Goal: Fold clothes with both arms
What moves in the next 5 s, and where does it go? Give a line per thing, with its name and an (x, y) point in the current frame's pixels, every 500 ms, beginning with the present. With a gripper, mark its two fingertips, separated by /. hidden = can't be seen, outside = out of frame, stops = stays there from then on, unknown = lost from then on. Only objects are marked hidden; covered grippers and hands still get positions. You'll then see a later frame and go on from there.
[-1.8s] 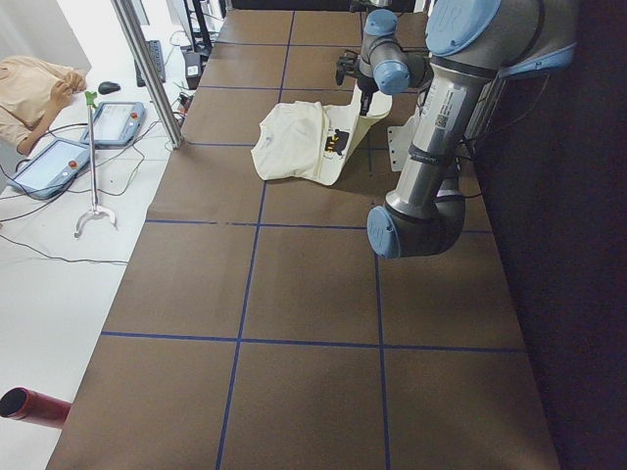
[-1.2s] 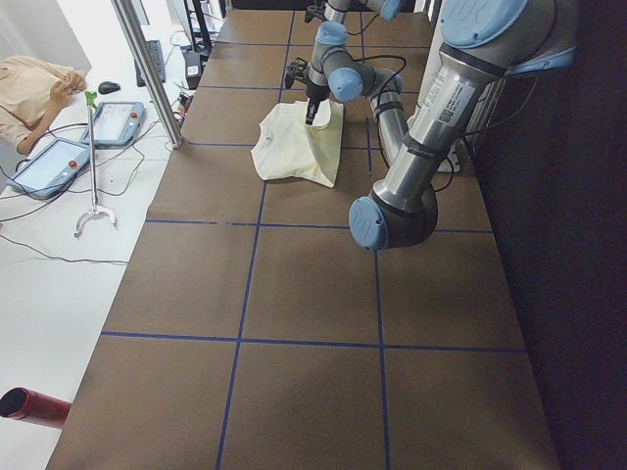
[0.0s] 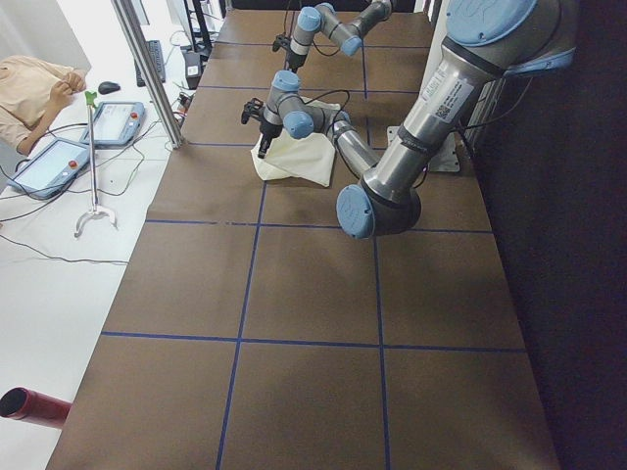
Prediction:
robot's left gripper: (261, 158)/(261, 157) (258, 164)/(258, 164) (260, 171)/(262, 166) (277, 170)/(285, 153) (316, 180)/(321, 163) (329, 185)/(331, 173) (329, 185)/(332, 173) (325, 186)/(327, 175) (323, 188)/(325, 177) (323, 187)/(325, 178) (324, 180)/(324, 180)

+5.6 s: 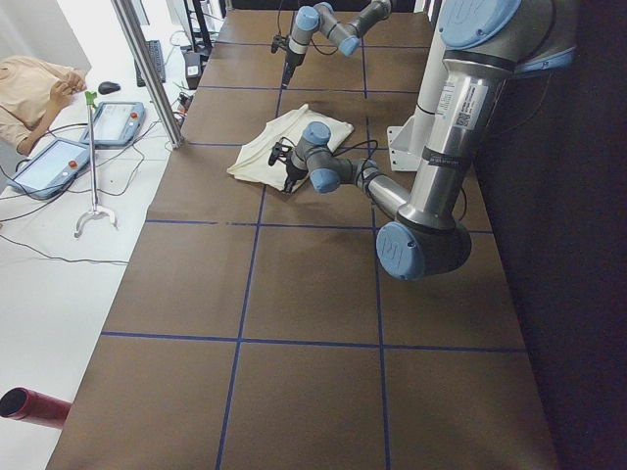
cream T-shirt: (287, 148) (278, 153) (269, 159) (267, 160) (267, 160) (267, 160) (267, 160) (267, 160) (272, 156) (277, 152) (281, 149)
robot's left gripper: (285, 191)/(286, 191) (231, 191)/(232, 190) (209, 185)/(211, 183) (200, 195)/(212, 183) (206, 196)/(220, 180) stops
robot's right gripper: (284, 89)/(288, 76) (284, 89)/(288, 77) (284, 89)/(288, 77) (285, 101)/(290, 91) (284, 120)/(289, 114) (282, 128)/(287, 123) (283, 129)/(287, 124) (285, 131)/(289, 126) (287, 130)/(288, 129) (292, 125)/(292, 125) (304, 118)/(304, 118)

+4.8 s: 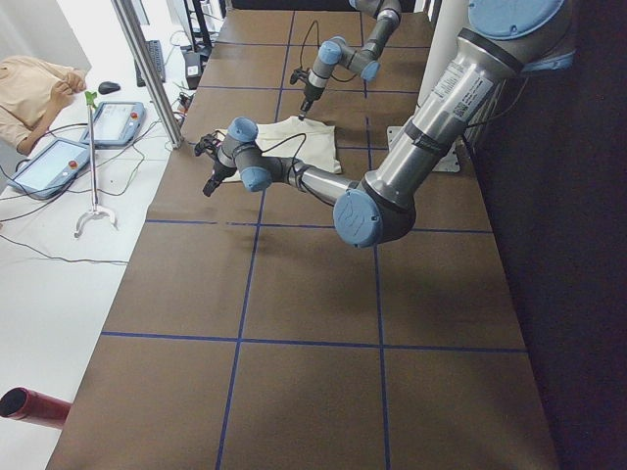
robot's right gripper: (300, 120)/(300, 120) (308, 118)/(308, 118) (315, 122)/(315, 113) (331, 129)/(326, 116) (337, 131)/(332, 121) (339, 132)/(334, 123) (335, 128)/(335, 127) (333, 122)/(333, 122) (336, 114)/(335, 114) (339, 117)/(337, 110) (322, 111)/(321, 100)

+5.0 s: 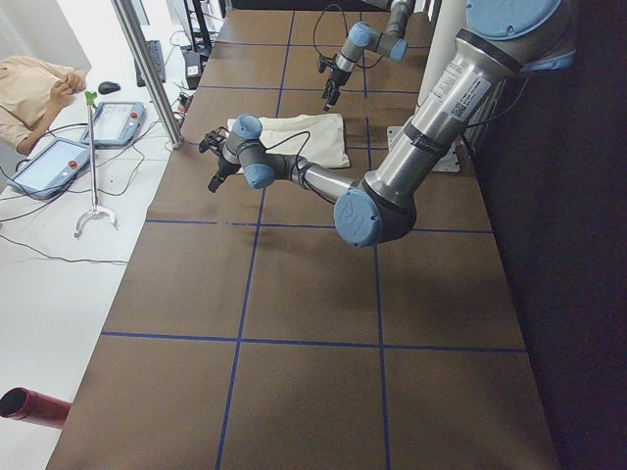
robot's left gripper: (212, 191)/(226, 175) (214, 190)/(227, 174) (214, 190)/(228, 174) (216, 191)/(229, 176) (217, 190)/(230, 175) (236, 178)/(246, 160) (287, 161)/(291, 140) (331, 167)/(328, 147) (343, 169)/(339, 157) (345, 168)/(341, 155) (349, 168)/(345, 155)
robot's right gripper: (325, 111)/(323, 100) (292, 122)/(292, 109) (282, 126)/(282, 111) (285, 124)/(284, 108) (281, 110)/(278, 93) (285, 107)/(284, 95) (297, 101)/(301, 95) (307, 96)/(314, 93) stops

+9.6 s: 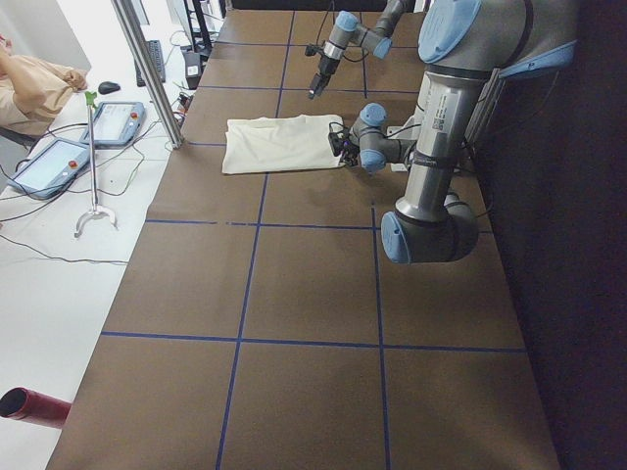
cream T-shirt: (285, 144) (285, 144) (285, 144) (285, 144) (285, 144) (285, 144) (285, 144) (288, 142) (295, 138) (299, 138) (299, 141)
robot's left gripper: (341, 161)/(341, 161) (340, 159)/(340, 159) (339, 158)/(339, 157) (338, 156)/(338, 156) (339, 156)/(339, 156) (339, 156)/(339, 156) (339, 156)/(339, 156) (339, 155)/(339, 155) (341, 136)/(341, 136) (357, 112)/(357, 112) (333, 113)/(333, 113)
robot's right gripper: (310, 99)/(317, 96) (319, 107)/(329, 105) (329, 116)/(341, 112) (332, 121)/(343, 118) (330, 124)/(341, 120) (328, 124)/(337, 121) (325, 127)/(333, 125) (327, 125)/(327, 125) (330, 112)/(330, 112) (348, 94)/(349, 94) (336, 96)/(336, 96)

